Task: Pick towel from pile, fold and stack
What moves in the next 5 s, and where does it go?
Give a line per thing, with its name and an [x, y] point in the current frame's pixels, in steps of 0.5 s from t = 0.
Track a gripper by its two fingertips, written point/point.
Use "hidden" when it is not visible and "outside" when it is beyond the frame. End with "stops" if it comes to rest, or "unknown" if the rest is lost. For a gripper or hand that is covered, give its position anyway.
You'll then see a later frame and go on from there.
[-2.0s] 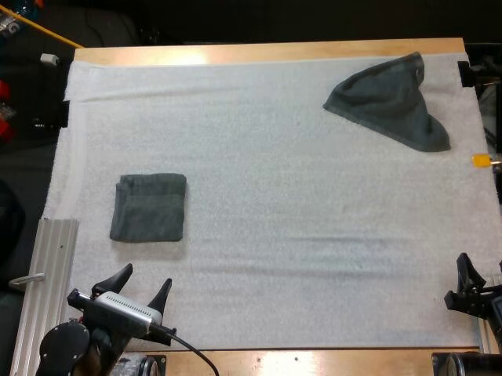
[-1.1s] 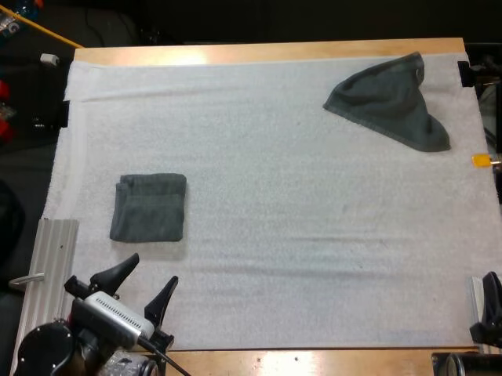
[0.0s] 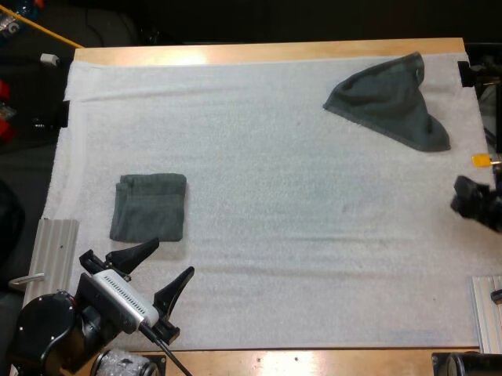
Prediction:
dark gray towel: [390, 102] [390, 102] [390, 102] [390, 102] [387, 109] [381, 126] [375, 143] [359, 172] [327, 222] [314, 204] [300, 187]
robot's left gripper: [158, 247]/[190, 271] [158, 247]/[190, 271] [159, 251]/[190, 275] [160, 254]/[190, 278] [160, 258]/[191, 281] stops
robot's right gripper: [462, 183]/outside [445, 134]/[486, 128] [431, 113]/[468, 105] [426, 137]/[459, 129] [432, 139]/[452, 134] [440, 143]/[441, 142] [420, 117]/[421, 116] [384, 137]/[385, 136] [363, 178]/[363, 178] [305, 155]/[306, 154] [287, 141]/[314, 123]

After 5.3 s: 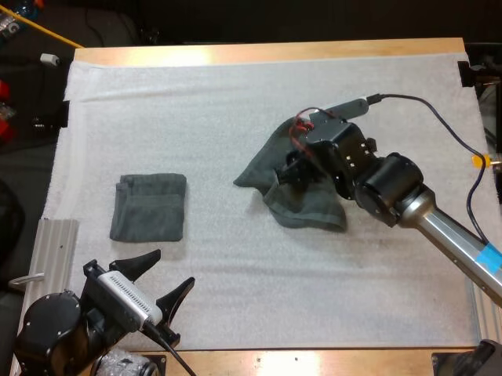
dark gray towel: [292, 176] [292, 176] [292, 176] [292, 175] [296, 161] [325, 168] [329, 173] [332, 177] stops
robot's left gripper: [160, 259]/[191, 281] [161, 269]/[191, 290] [160, 286]/[190, 306] [160, 293]/[189, 312] [160, 292]/[189, 310] [161, 284]/[190, 304] [161, 284]/[190, 304] [167, 268]/[196, 286] [191, 253]/[216, 270] [192, 252]/[218, 269] [195, 259]/[220, 275]
robot's right gripper: [296, 154]/[329, 132] [318, 189]/[348, 166] [326, 220]/[352, 199] [343, 208]/[349, 205] [347, 152]/[348, 152] [389, 169]/[392, 168] [399, 182]/[432, 170] [412, 198]/[446, 188] [404, 228]/[437, 223] [394, 226]/[423, 229] [398, 226]/[423, 233]

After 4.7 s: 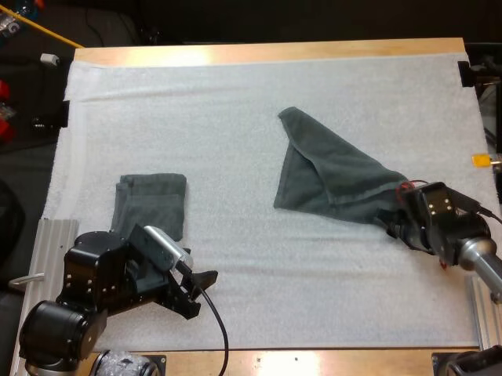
dark gray towel: [333, 179] [333, 179] [333, 179] [335, 182] [346, 196] [352, 203] [352, 204] [352, 204] [352, 204] [352, 204] [334, 216]
robot's left gripper: [192, 254]/[217, 270] [196, 259]/[221, 276] [196, 259]/[221, 276] [200, 245]/[224, 263] [253, 233]/[273, 252] [279, 228]/[302, 240] [295, 208]/[319, 216] [293, 216]/[317, 223] [301, 225]/[325, 232] [306, 226]/[318, 230] [312, 214]/[313, 215]
robot's right gripper: [399, 225]/[426, 230] [393, 225]/[418, 232] [397, 224]/[409, 228] [402, 230]/[405, 231] [412, 253]/[415, 253] [417, 258]/[421, 259] stops

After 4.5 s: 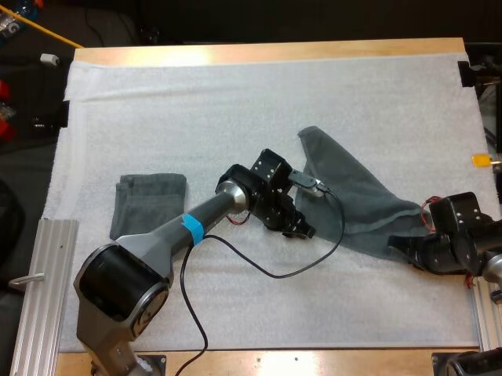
dark gray towel: [352, 204] [334, 216] [315, 228] [310, 232] [321, 236] [320, 251] [313, 247] [309, 222] [307, 212] [307, 207] [307, 201]
robot's left gripper: [306, 226]/[318, 230] [312, 214]/[313, 215] [298, 206]/[299, 206] [270, 226]/[270, 226] [258, 231]/[258, 231] [242, 247]/[242, 247] [251, 222]/[251, 223] [263, 168]/[263, 168] [261, 160]/[261, 160] [261, 153]/[263, 154] [251, 148]/[275, 153]
robot's right gripper: [417, 258]/[421, 259] [416, 259]/[419, 259] [382, 239]/[385, 239] [388, 225]/[391, 225] [405, 224]/[408, 223] [408, 246]/[411, 245] [400, 227]/[403, 226] [377, 173]/[380, 173] [370, 162]/[373, 163] [366, 140]/[377, 145] [366, 132]/[389, 134]

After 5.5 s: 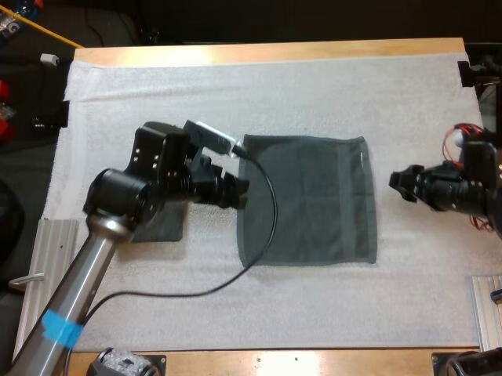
robot's left gripper: [230, 170]/[256, 178] [226, 218]/[254, 231] [213, 245]/[241, 256] [216, 247]/[244, 257] [223, 245]/[249, 254] [223, 245]/[249, 254] [222, 246]/[249, 255] [222, 246]/[249, 255] [222, 246]/[249, 255] [239, 247]/[265, 254] [249, 251]/[275, 255]
robot's right gripper: [395, 181]/[423, 177] [410, 212]/[438, 208] [418, 234]/[447, 229] [397, 261]/[423, 259] [384, 255]/[408, 257] [365, 252]/[388, 255] [364, 248]/[389, 252] [362, 251]/[387, 256] [373, 256]/[375, 256] [380, 259]/[381, 259] [380, 260]/[382, 260]

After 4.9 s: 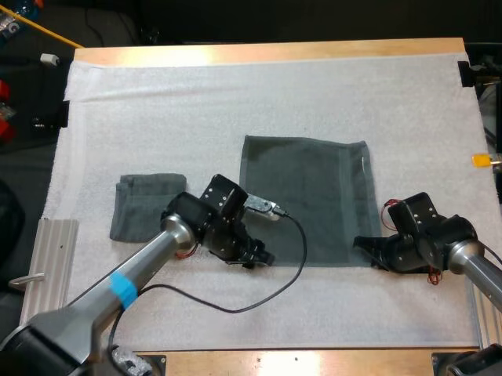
dark gray towel: [309, 203] [309, 203] [309, 209] [309, 225] [307, 215] [306, 208] [306, 203] [306, 201] [306, 198] stops
robot's left gripper: [248, 250]/[274, 254] [252, 254]/[276, 258] [262, 259]/[262, 259] [252, 274]/[253, 274] [263, 246]/[263, 246] [266, 218]/[266, 218] [263, 201]/[263, 201] [260, 195]/[260, 195] [251, 191]/[275, 189] [252, 164]/[278, 165] [225, 179]/[252, 189]
robot's right gripper: [380, 260]/[382, 260] [380, 260]/[382, 260] [380, 260]/[381, 260] [387, 271]/[389, 271] [371, 239]/[372, 240] [354, 209]/[356, 209] [360, 189]/[361, 190] [364, 187]/[365, 188] [349, 163]/[362, 170] [334, 163]/[358, 165] [354, 198]/[382, 193]

